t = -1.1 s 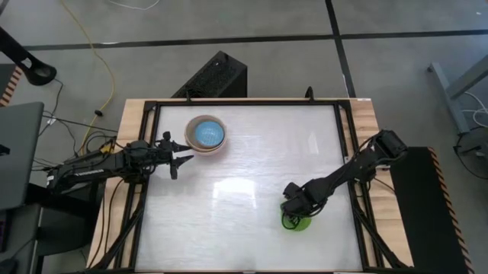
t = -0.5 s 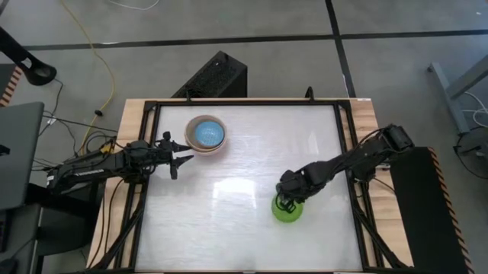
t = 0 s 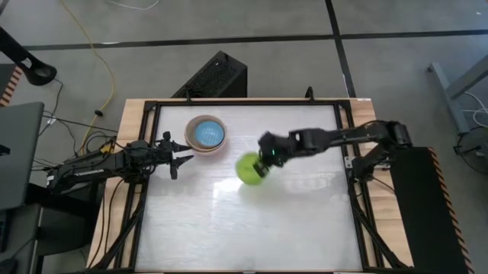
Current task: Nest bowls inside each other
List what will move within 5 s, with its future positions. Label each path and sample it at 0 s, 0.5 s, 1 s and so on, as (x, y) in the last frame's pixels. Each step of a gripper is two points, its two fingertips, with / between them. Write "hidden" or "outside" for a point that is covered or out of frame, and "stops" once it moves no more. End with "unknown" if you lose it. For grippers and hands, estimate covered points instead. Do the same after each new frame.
green bowl: (251, 168) (227, 139) (214, 131) (209, 130) (209, 130) (209, 130) stops
robot's right gripper: (259, 162)/(259, 162) (235, 129)/(235, 129) (218, 125)/(218, 125) (218, 120)/(218, 120) (216, 124)/(216, 124) (216, 125)/(216, 125) (215, 128)/(217, 127) (214, 127)/(220, 122) (217, 130)/(222, 123) (243, 159)/(244, 150) (269, 160)/(272, 151)

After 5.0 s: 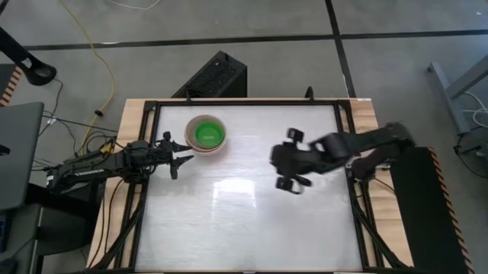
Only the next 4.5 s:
robot's right gripper: (269, 160)/(272, 151) (285, 161)/(287, 153) (294, 163)/(294, 156) stops

